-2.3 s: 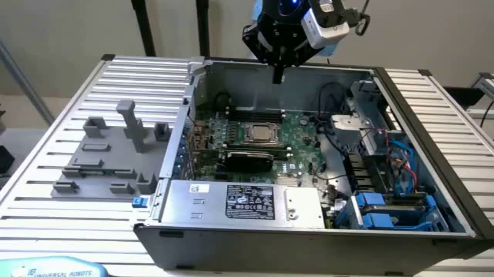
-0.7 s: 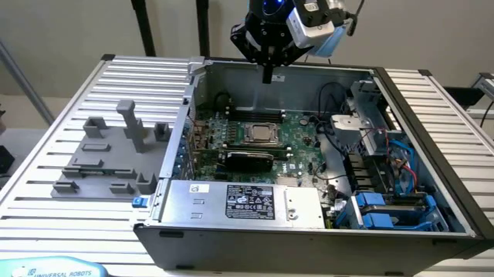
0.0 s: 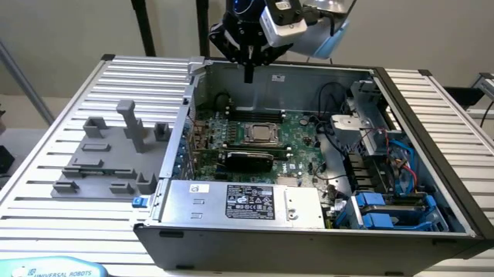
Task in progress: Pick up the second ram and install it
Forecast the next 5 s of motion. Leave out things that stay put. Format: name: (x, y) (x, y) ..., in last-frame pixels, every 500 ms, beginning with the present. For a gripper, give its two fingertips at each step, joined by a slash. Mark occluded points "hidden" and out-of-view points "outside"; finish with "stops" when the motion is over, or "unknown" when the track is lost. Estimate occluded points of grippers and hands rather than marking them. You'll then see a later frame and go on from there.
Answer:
gripper: (251, 80)/(250, 80) (238, 80)/(237, 79) (225, 79)/(224, 79) (212, 79)/(211, 79) (199, 79)/(198, 79) (185, 79)/(185, 79) (172, 78)/(172, 78) (159, 78)/(158, 78) (145, 79)/(145, 79) (132, 79)/(131, 79) (118, 80)/(117, 80)

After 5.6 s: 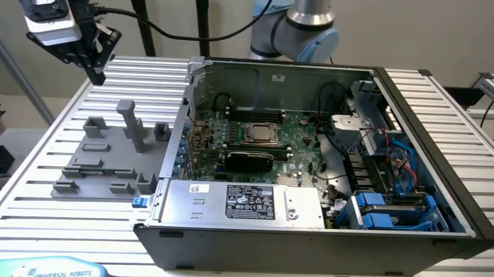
gripper: (102, 82)/(102, 82) (92, 85)/(92, 85) (84, 88)/(84, 88) (79, 91)/(79, 91) (77, 93)/(77, 93) stops

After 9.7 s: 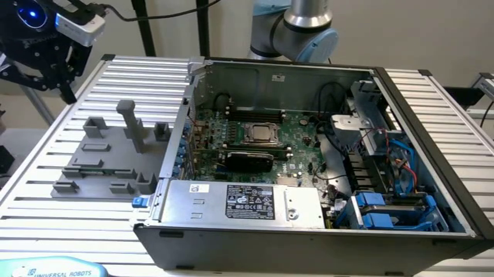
gripper: (71, 101)/(71, 101) (71, 102)/(71, 102) (71, 102)/(71, 103) (71, 104)/(71, 104) (71, 105)/(71, 105) (72, 106)/(72, 106) (73, 108)/(73, 108) (74, 110)/(74, 110) (76, 113)/(76, 114) (79, 117)/(79, 118) (83, 118)/(79, 126)

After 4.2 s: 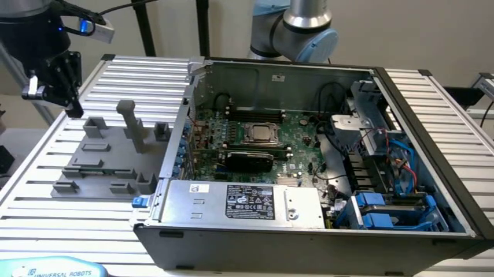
gripper: (77, 115)/(77, 115) (81, 117)/(79, 122) (84, 119)/(78, 129) (86, 124)/(80, 134) (87, 129)/(81, 140) (89, 133)/(83, 144) (91, 136)/(85, 147) (93, 140)/(87, 150) (94, 143)/(89, 154) (96, 147)/(91, 157) (97, 151)/(92, 161)

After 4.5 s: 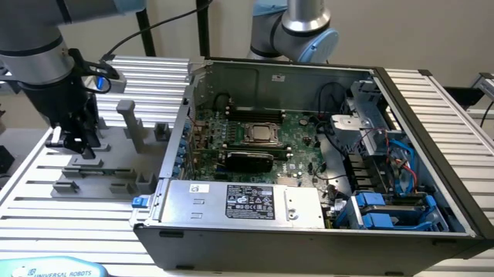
gripper: (96, 147)/(91, 157) (97, 151)/(92, 161) (99, 154)/(94, 165) (100, 158)/(96, 168) (102, 160)/(97, 171) (104, 163)/(99, 174) (105, 165)/(101, 176) stops

